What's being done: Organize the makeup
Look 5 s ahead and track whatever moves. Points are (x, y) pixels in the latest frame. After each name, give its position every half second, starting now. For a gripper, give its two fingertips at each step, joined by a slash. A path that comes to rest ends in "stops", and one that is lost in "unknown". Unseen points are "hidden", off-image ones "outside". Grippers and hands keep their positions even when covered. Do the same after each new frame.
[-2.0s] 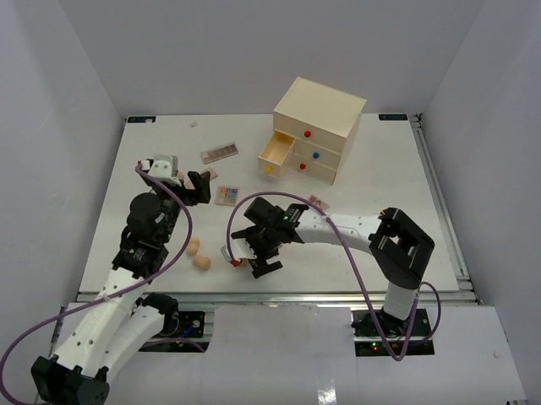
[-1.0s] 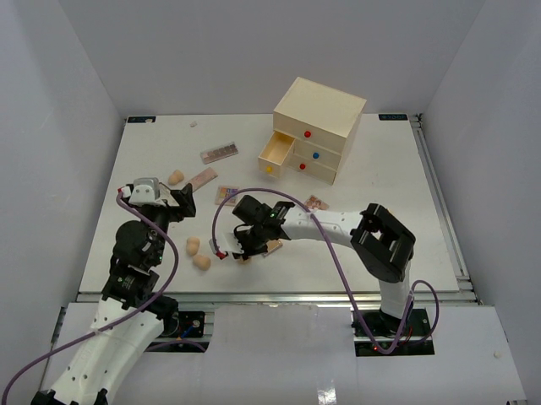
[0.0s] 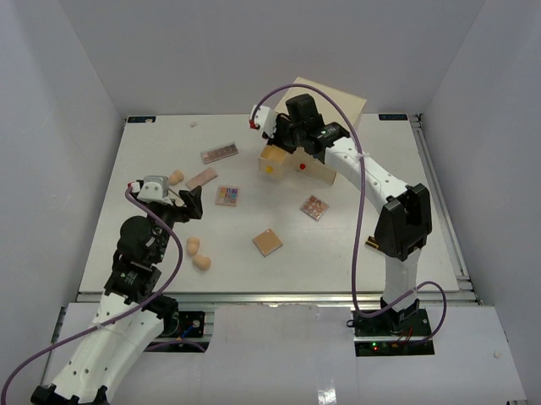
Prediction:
beige makeup sponge: (193, 246) (193, 246) (193, 246) (193, 246) (193, 246) (200, 225) (253, 157) (285, 133) (282, 138) (276, 152) (276, 152)
robot's left gripper: (168, 183)/(199, 185) (175, 184)/(205, 188) (193, 200)/(220, 196) (185, 237)/(207, 227) (190, 244)/(195, 242) (199, 222)/(202, 221) (250, 157)/(253, 157) (282, 134)/(285, 134) (275, 139)/(286, 138) (268, 133)/(283, 134) (203, 171)/(225, 171)
robot's right gripper: (275, 141)/(275, 140) (278, 150)/(286, 134) (289, 167)/(297, 145) (298, 184)/(302, 165) (302, 185)/(306, 166) (305, 183)/(310, 163) (311, 181)/(316, 161) (313, 180)/(320, 160) (315, 179)/(321, 160) (314, 182)/(320, 163) (265, 228)/(263, 204)

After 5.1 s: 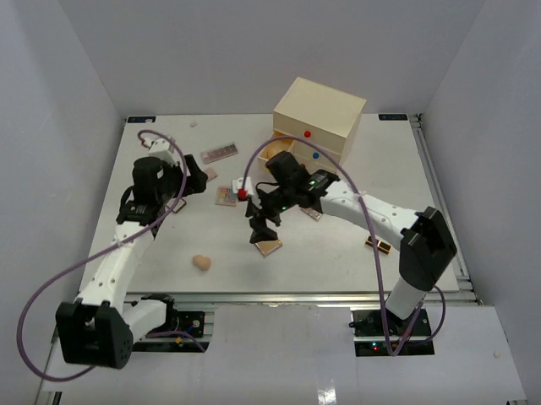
beige makeup sponge: (201, 262) (201, 262) (201, 262) (230, 205) (253, 160) hidden hidden (283, 143) stops
beige makeup sponge: hidden (176, 177) (176, 177) (176, 177) (176, 177) (176, 177) (176, 177) (176, 177) (176, 177) (180, 174) (203, 165)
robot's left gripper: (181, 179)/(207, 176) (127, 193)/(154, 178) (113, 200)/(138, 180) (124, 194)/(150, 178) (142, 189)/(169, 179) (152, 190)/(179, 182) (172, 193)/(196, 186) (174, 171)/(192, 159) (168, 178)/(186, 172) (177, 177)/(178, 177) (204, 153)/(205, 153)
robot's right gripper: (248, 241)/(245, 217) (203, 267)/(208, 245) (203, 266)/(206, 258) (216, 233)/(216, 231) (267, 155)/(268, 154) (281, 150)/(291, 135) (284, 156)/(292, 139) (299, 205)/(299, 186) (301, 202)/(301, 182) stops

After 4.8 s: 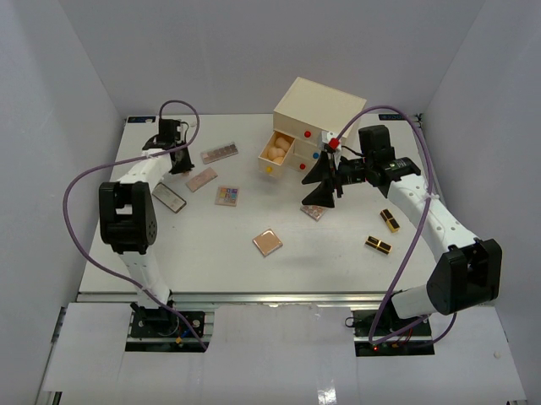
beige makeup sponge: (183, 170) (227, 160) (266, 151) hidden hidden (270, 154) stops
robot's left gripper: (185, 170)/(187, 169) (214, 143)/(215, 143) (266, 154)/(267, 154) (280, 144)/(281, 144) (273, 148)/(281, 149) (268, 141)/(280, 143) (266, 142)/(280, 144) (257, 142)/(279, 145) (238, 158)/(260, 160) (240, 177)/(244, 176) (259, 182)/(259, 182)
robot's right gripper: (301, 201)/(302, 182) (307, 197)/(309, 178) (309, 195)/(312, 176) (309, 195)/(312, 176) (309, 195)/(312, 176) (309, 196)/(312, 177) (309, 196)/(312, 177) (310, 196)/(313, 177) (310, 185)/(316, 166) (305, 135)/(318, 117) (307, 129)/(321, 115)

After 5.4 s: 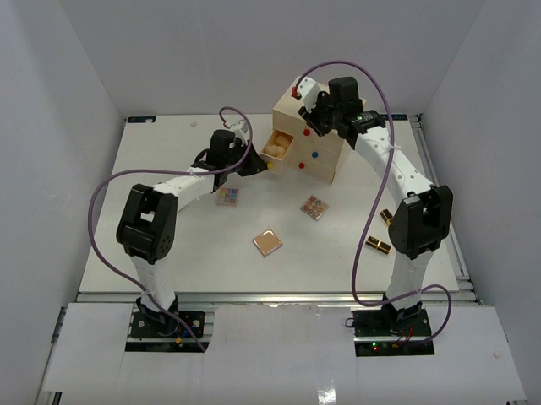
small drawer with yellow knob: (277, 151) (283, 140) (289, 130) stops
robot's left gripper: (268, 166)/(268, 166) (276, 157)/(276, 157) (281, 145)/(282, 144) (279, 148)/(283, 147) (266, 137)/(281, 137) (264, 172)/(279, 173) (295, 174)/(305, 173) (305, 158)/(314, 155) (306, 162)/(314, 158) (310, 162)/(317, 158) (314, 156)/(319, 154)
robot's right gripper: (309, 124)/(314, 118) (307, 125)/(311, 120) (306, 124)/(309, 120) (301, 131)/(309, 118) (299, 138)/(315, 118) (316, 139)/(334, 117) (329, 147)/(348, 130) (331, 140)/(348, 123) (331, 138)/(345, 123) stops

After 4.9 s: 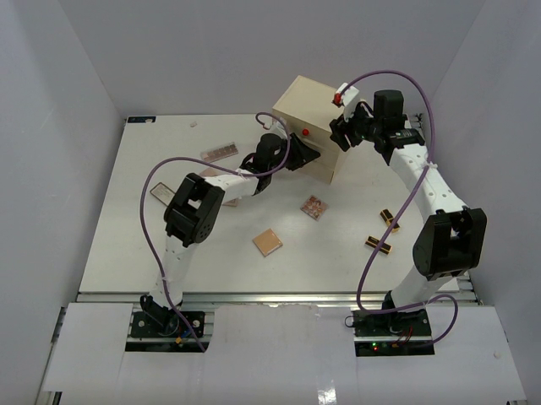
wide drawer with blue knob: (321, 141) (321, 141) (310, 151) (300, 164) stops
black and gold lipstick: (390, 220) (390, 220) (390, 220) (390, 220) (390, 220) (390, 220) (390, 220) (387, 218) (383, 213) (321, 149) (309, 172)
robot's left gripper: (313, 157)/(319, 154) (314, 157)/(318, 155) (302, 170)/(305, 169) (291, 184)/(295, 183) (295, 186)/(307, 185) (279, 184)/(293, 188) (243, 178)/(263, 188) (219, 197)/(242, 208) (219, 197)/(242, 208) (227, 201)/(247, 215) (231, 202)/(251, 218)
robot's right gripper: (330, 137)/(343, 123) (332, 135)/(343, 123) (329, 131)/(339, 121) (323, 134)/(337, 120) (333, 137)/(351, 118) (350, 178)/(368, 161) (372, 215)/(391, 201) (382, 227)/(396, 218) (380, 216)/(385, 212) (318, 146)/(321, 140) (308, 166)/(317, 151)

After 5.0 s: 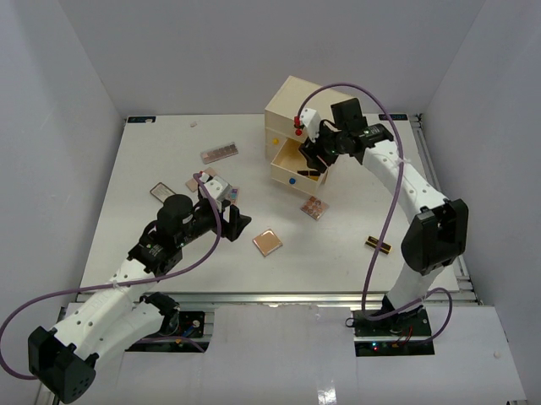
black and gold lipstick: (378, 245) (378, 245) (377, 244) (367, 226) (311, 148) (305, 165) (305, 164) (304, 163) (304, 163) (305, 162) (309, 160)
robot's left gripper: (231, 202)/(251, 218) (230, 202)/(250, 217) (230, 203)/(249, 218) (230, 204)/(249, 219) (228, 204)/(248, 218) (228, 204)/(248, 218) (235, 208)/(254, 220) (263, 206)/(275, 206) (274, 191)/(282, 191) (288, 183)/(291, 182) (297, 181)/(300, 180)
robot's right gripper: (308, 166)/(318, 150) (362, 226)/(376, 208) (369, 249)/(378, 236) (361, 224)/(364, 219) (303, 148)/(306, 141) (301, 159)/(308, 146) (300, 161)/(308, 145) (302, 128)/(316, 105) (304, 134)/(314, 118) (308, 129)/(313, 119) (309, 127)/(313, 120)

